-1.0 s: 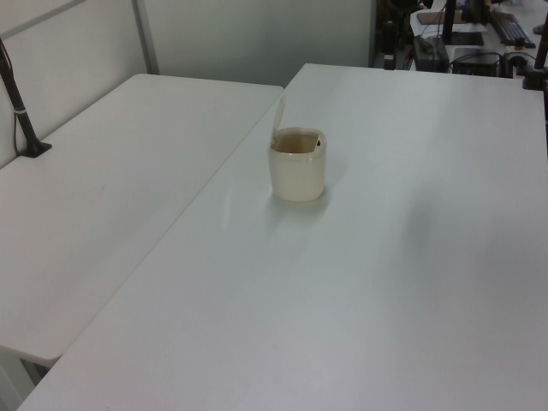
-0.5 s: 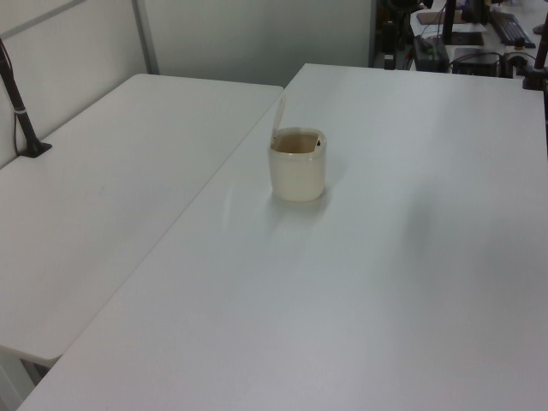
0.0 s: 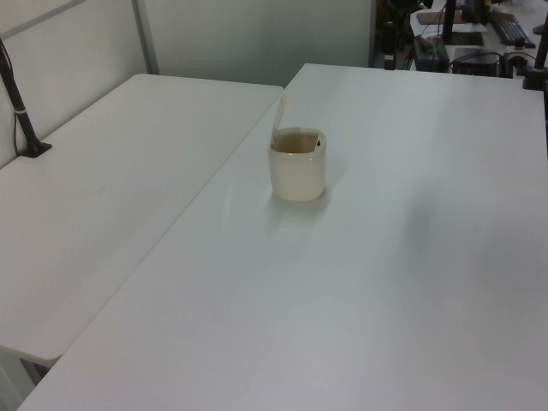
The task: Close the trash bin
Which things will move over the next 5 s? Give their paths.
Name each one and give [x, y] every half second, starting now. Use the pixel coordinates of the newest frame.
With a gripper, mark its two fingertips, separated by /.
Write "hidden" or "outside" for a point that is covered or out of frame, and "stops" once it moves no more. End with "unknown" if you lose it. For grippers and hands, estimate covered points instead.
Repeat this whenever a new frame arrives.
cream trash bin lid: [278, 120] [278, 120] [278, 120] [278, 120] [278, 120] [278, 120] [278, 120] [290, 132] [296, 139] stops
gripper: [398, 51]/[389, 69] [395, 62]/[391, 69] [389, 68]/[388, 68] [361, 73]/[361, 73] [313, 70]/[313, 70] [276, 76]/[276, 76] [269, 92]/[269, 93] [288, 118]/[288, 118] [308, 137]/[308, 137] [309, 140]/[309, 140] [330, 120]/[330, 120]

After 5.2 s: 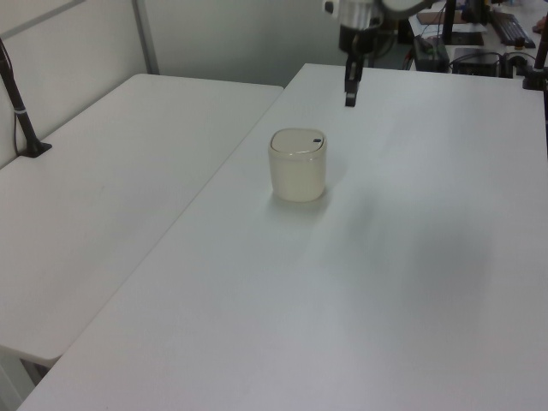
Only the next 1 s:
gripper: [350, 105]/[350, 105] [383, 76]/[383, 77] [394, 67]/[391, 74]

